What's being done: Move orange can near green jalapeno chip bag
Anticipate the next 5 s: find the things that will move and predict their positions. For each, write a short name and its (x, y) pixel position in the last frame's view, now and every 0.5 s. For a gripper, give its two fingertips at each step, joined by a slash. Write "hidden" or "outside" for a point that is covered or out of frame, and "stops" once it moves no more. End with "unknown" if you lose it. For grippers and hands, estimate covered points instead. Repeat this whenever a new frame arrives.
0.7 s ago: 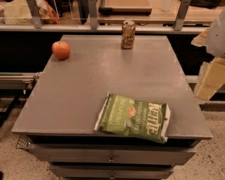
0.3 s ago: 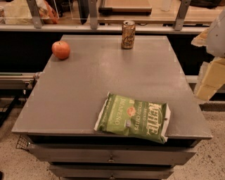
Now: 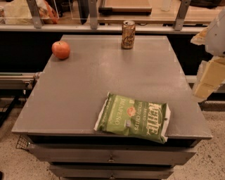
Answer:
robot gripper with yellow fingers: (197, 100)/(191, 41) (178, 80)/(183, 31) (166, 69)/(178, 26) (159, 63)/(175, 24) (147, 54)/(168, 22) (135, 45)/(158, 21) (124, 36)/(147, 20) (118, 33)/(132, 23) (117, 33)/(125, 25) (119, 34)/(124, 27) (122, 33)/(126, 27)

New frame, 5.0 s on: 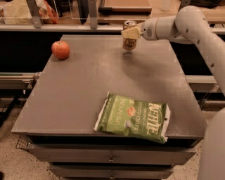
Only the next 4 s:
orange soda can: (130, 36) (138, 38) (145, 47) (151, 60) (155, 68) (151, 74) (149, 80) (149, 83) (149, 83)
robot gripper with yellow fingers: (122, 33)/(126, 27) (130, 37)/(135, 29) (136, 47)/(142, 37) (142, 60)/(148, 49) (146, 69)/(152, 57) (141, 76)/(148, 63) (140, 87)/(151, 63) (144, 95)/(159, 61) (159, 95)/(174, 60)

